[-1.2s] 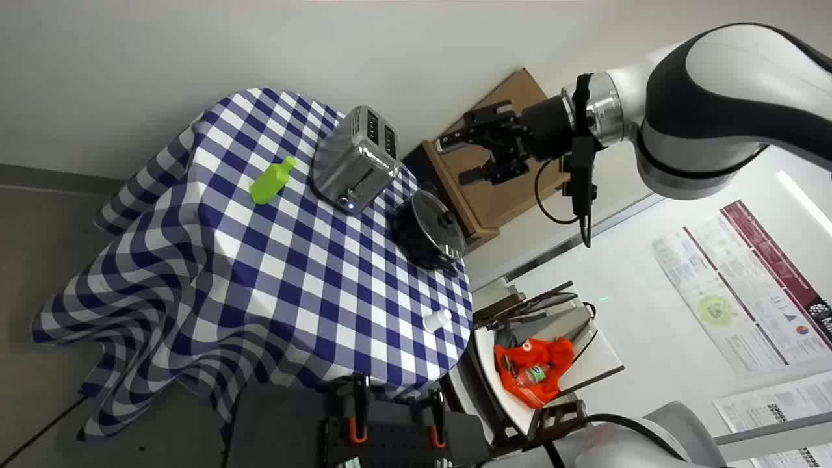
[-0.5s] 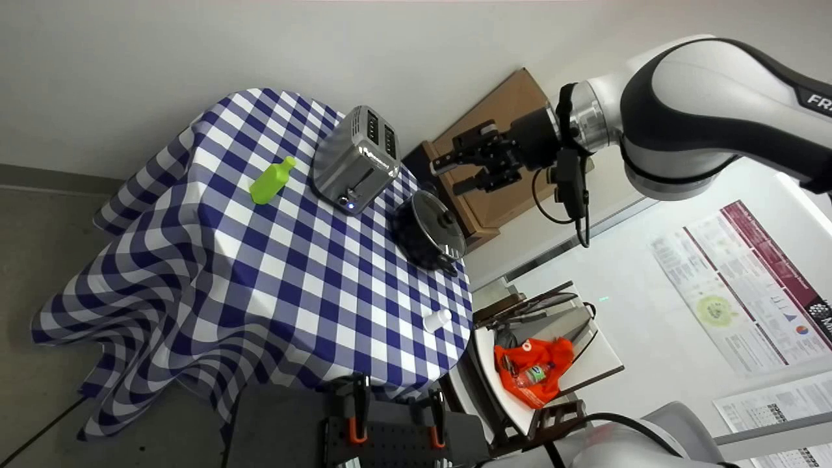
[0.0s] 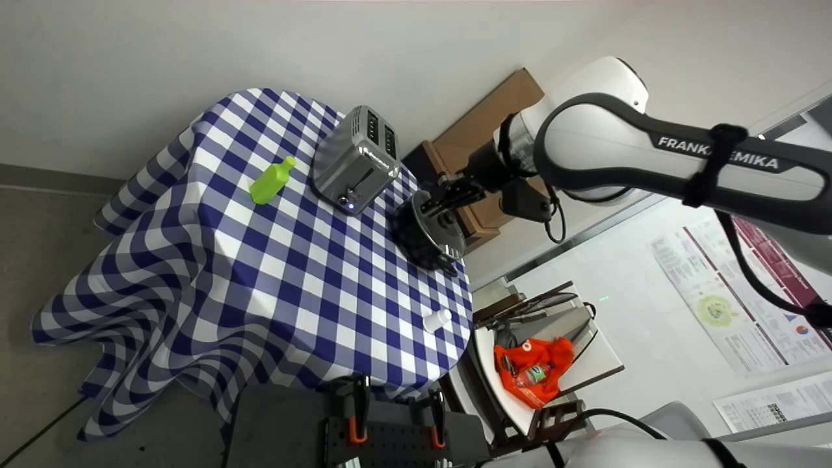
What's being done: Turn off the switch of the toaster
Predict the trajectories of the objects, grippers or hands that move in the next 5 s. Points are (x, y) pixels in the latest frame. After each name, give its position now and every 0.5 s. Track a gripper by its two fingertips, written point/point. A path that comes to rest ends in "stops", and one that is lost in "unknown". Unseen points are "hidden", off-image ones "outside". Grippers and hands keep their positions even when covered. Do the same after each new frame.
gripper: (430, 212)/(422, 210) (403, 214)/(403, 214) (390, 220)/(389, 220) (376, 219)/(376, 219) (355, 216)/(355, 217) (346, 208)/(346, 208) (344, 211)/(343, 211) stops

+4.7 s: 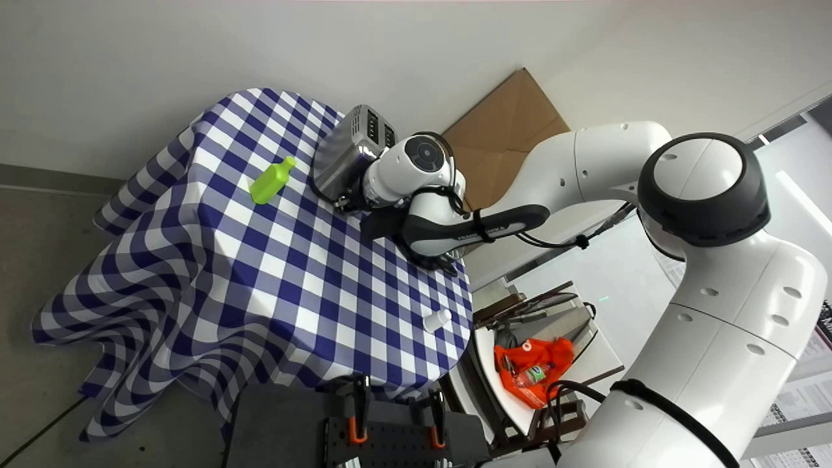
gripper: (343, 211)/(342, 211) (344, 215)/(344, 215) (352, 211)/(352, 211) (352, 207)/(352, 207) (349, 214)/(349, 214) (349, 204)/(348, 204) (342, 211)/(341, 211) (336, 212)/(335, 212) (379, 202)/(379, 202) (405, 208)/(405, 207) (412, 209)/(405, 200)

